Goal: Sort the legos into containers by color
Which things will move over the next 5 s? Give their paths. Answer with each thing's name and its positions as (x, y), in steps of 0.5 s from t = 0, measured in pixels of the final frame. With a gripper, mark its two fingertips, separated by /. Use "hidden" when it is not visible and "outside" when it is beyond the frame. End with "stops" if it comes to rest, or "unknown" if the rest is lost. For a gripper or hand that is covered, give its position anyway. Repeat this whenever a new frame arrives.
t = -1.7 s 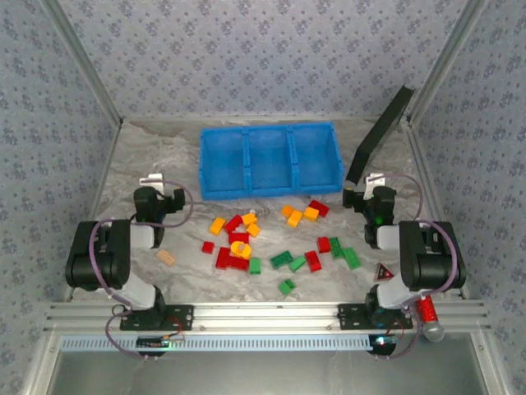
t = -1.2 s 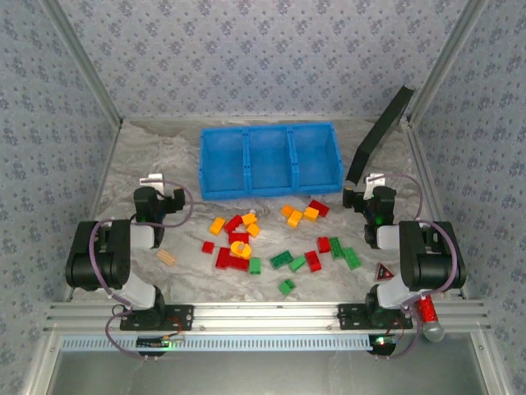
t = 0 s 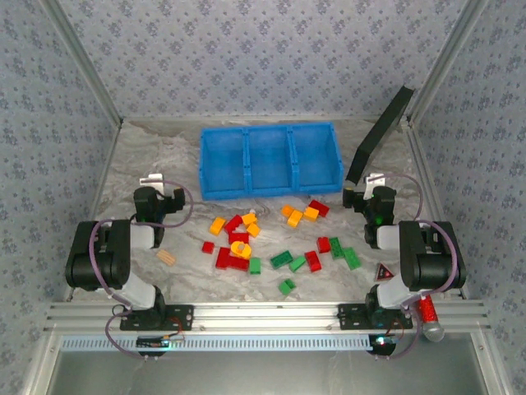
long green brick: (351, 258) (351, 258) (351, 258) (351, 258) hidden hidden hidden (348, 259) (344, 257) (341, 256) (340, 256)
robot's left gripper: (149, 192)/(176, 189) (149, 192)/(176, 189) (132, 158)/(162, 149) (149, 167)/(177, 160) stops
robot's right gripper: (351, 189)/(379, 189) (351, 189)/(379, 189) (350, 185)/(375, 196) (343, 255)/(365, 269) (345, 266)/(367, 277) (342, 260)/(366, 266) (343, 260)/(359, 263) (345, 262)/(359, 263) (337, 258)/(348, 258) (331, 249)/(350, 252) (334, 254)/(345, 255)

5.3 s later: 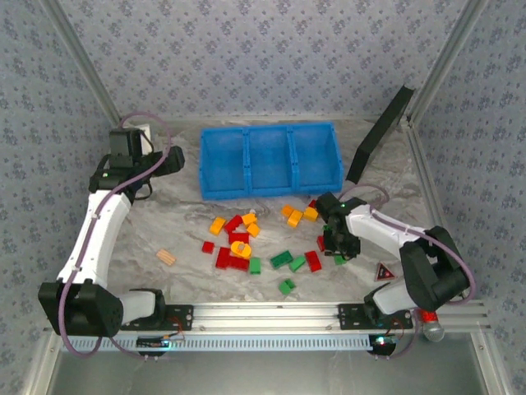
long green brick: (339, 255) (339, 254) (334, 246) (321, 199) (313, 172) (312, 172) (312, 173) hidden hidden hidden (311, 174)
robot's left gripper: (147, 162)/(177, 155) (149, 169)/(179, 163) (149, 171)/(179, 165) (156, 175)/(186, 171) (202, 216)/(228, 222) (222, 211)/(241, 221) (229, 211)/(243, 219) (231, 214)/(244, 221) (230, 226)/(240, 231) (228, 228)/(234, 230) (229, 169)/(236, 171)
robot's right gripper: (334, 255)/(346, 256) (335, 255)/(344, 255) (332, 247)/(339, 247) (311, 178)/(317, 178) (305, 171)/(313, 170) (300, 170)/(315, 169) (300, 165)/(314, 164) (308, 171)/(322, 171) (307, 185)/(322, 185) (292, 210)/(306, 210) (286, 219)/(302, 220)

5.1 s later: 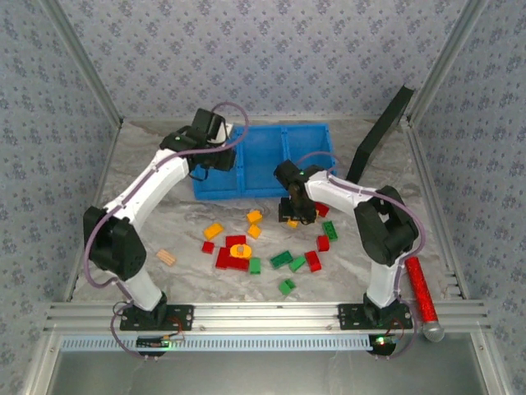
long red brick: hidden (219, 169) (227, 177) stops
long yellow brick: (295, 218) (296, 219) (297, 218) hidden hidden hidden (266, 175) stops
robot's left gripper: (223, 159)/(230, 161) (215, 169)/(222, 170) (213, 177)/(226, 177) (209, 171)/(227, 171) (201, 218)/(220, 218) (195, 252)/(215, 250) (201, 248)/(219, 246) (201, 251)/(211, 250) (208, 234)/(216, 233) (208, 190)/(217, 190) (215, 171)/(223, 172)
robot's right gripper: (286, 220)/(303, 221) (289, 224)/(303, 224) (293, 224)/(302, 224) (283, 202)/(291, 201) (265, 178)/(272, 177) (267, 177)/(274, 176) (259, 179)/(273, 177) (261, 172)/(276, 169) (256, 208)/(273, 204) (245, 219)/(264, 217) (244, 228)/(263, 226)

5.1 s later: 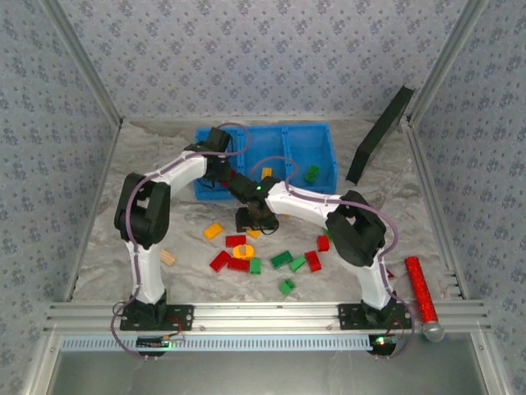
small yellow brick: (254, 231) (256, 232) hidden hidden hidden (261, 184) stops
robot's left gripper: (215, 175)/(223, 176) (214, 180)/(229, 181) (209, 167)/(228, 167) (192, 207)/(213, 209) (200, 245)/(220, 249) (199, 262)/(219, 265) (206, 264)/(224, 267) (212, 263)/(221, 265) (223, 225)/(232, 227) (205, 169)/(214, 170) (208, 162)/(217, 163)
robot's right gripper: (245, 229)/(264, 227) (250, 232)/(261, 232) (259, 234)/(268, 233) (267, 191)/(275, 190) (262, 172)/(269, 170) (257, 174)/(267, 172) (260, 176)/(273, 172) (293, 193)/(308, 191) (305, 204)/(323, 206) (306, 206)/(325, 209) (305, 212)/(323, 216)

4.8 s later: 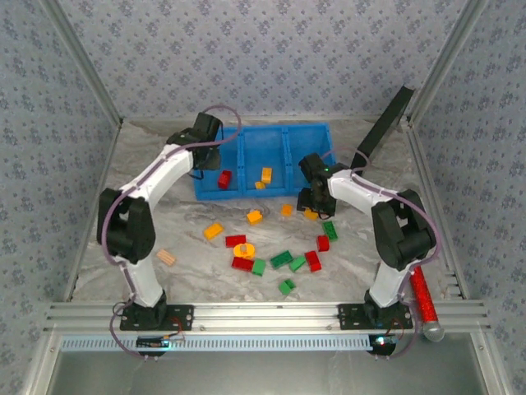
long red brick: (224, 180) (228, 183) (229, 184) (229, 184) (229, 184) (229, 184) (229, 184) (230, 184) (231, 184) stops
small red brick: (226, 175) (230, 180) (231, 182) stops
long red brick: (242, 264) (242, 264) (242, 264) (242, 264) (242, 264) (242, 264) (242, 264) (242, 267) (242, 281) (241, 294) (241, 305)
small green brick: (258, 267) (258, 267) (258, 267) (258, 267) (258, 267) (258, 267) (258, 267) (259, 267) (262, 268) (265, 270) (268, 271)
square yellow brick: (311, 212) (311, 212) hidden hidden hidden hidden (265, 179) stops
robot's left gripper: (202, 162)/(211, 162) (214, 173)/(222, 174) (213, 177)/(228, 179) (205, 156)/(224, 158) (200, 206)/(221, 208) (209, 251)/(231, 250) (221, 264)/(244, 262) (226, 266)/(248, 262) (234, 262)/(252, 259) (240, 261)/(249, 260) (225, 250)/(246, 248)
robot's right gripper: (305, 208)/(323, 212) (304, 215)/(320, 218) (306, 219)/(317, 221) (287, 195)/(299, 194) (263, 169)/(274, 167) (262, 174)/(273, 173) (258, 177)/(272, 174) (257, 177)/(273, 174) (258, 176)/(274, 173) (261, 176)/(276, 173) (254, 169)/(270, 166)

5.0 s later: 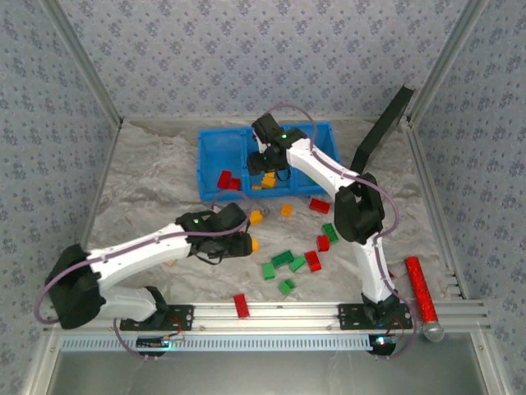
long red brick: (241, 305) (241, 305) (241, 305) (237, 298) (225, 244) (216, 181) (217, 177) (218, 172) stops
robot's left gripper: (226, 250)/(246, 248) (214, 290)/(237, 287) (229, 300)/(251, 297) (236, 303)/(243, 302) (216, 229)/(224, 226) (212, 169)/(219, 168) (216, 167)/(224, 166) (213, 163)/(231, 162) (209, 157)/(229, 157) (214, 219)/(233, 224) (217, 236)/(237, 245)
robot's right gripper: (254, 169)/(270, 166) (252, 173)/(269, 168) (259, 184)/(276, 178) (263, 180)/(280, 175) (289, 198)/(308, 194) (310, 226)/(330, 226) (296, 224)/(315, 225) (279, 212)/(297, 212) (278, 212)/(290, 212) (274, 216)/(282, 215) (266, 178)/(273, 176)

